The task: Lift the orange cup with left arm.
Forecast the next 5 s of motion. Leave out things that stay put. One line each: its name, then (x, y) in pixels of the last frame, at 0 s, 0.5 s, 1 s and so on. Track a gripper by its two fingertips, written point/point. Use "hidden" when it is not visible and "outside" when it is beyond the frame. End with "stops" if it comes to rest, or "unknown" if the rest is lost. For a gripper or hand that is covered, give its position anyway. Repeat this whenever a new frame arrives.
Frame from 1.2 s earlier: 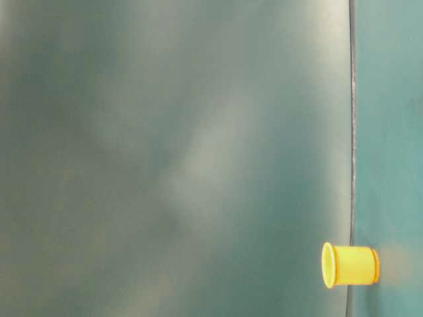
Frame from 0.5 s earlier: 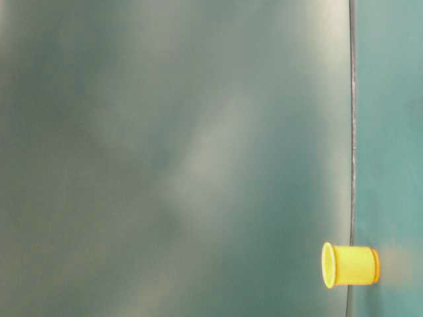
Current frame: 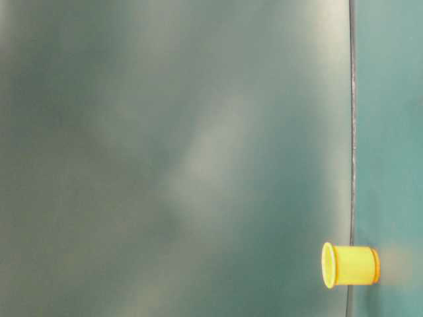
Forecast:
orange cup: (350, 265) (350, 265) (350, 265) (350, 265) (350, 265) (350, 259) (350, 257) (349, 257) (344, 263) (314, 263) (285, 261)
black robot gripper: outside outside outside outside (367, 270)/(360, 294) (366, 253)/(359, 276) (371, 245)/(363, 267) (368, 246)/(362, 265) (362, 253)/(355, 271) (330, 253)/(325, 274) (301, 251)/(296, 273)

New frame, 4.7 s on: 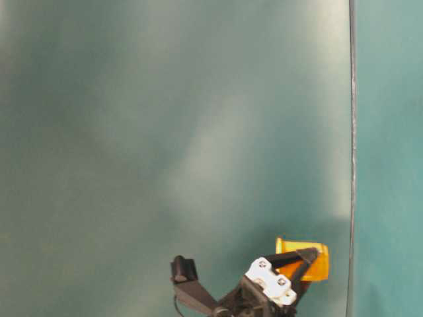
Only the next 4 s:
orange cup: (302, 261) (270, 261) (249, 259) (237, 261) (226, 265) (219, 267) stops
black robot gripper: (319, 251)/(313, 273) (286, 250)/(282, 273) (264, 248)/(261, 272) (253, 252)/(249, 275) (241, 256)/(239, 279) (235, 258)/(233, 281) stops

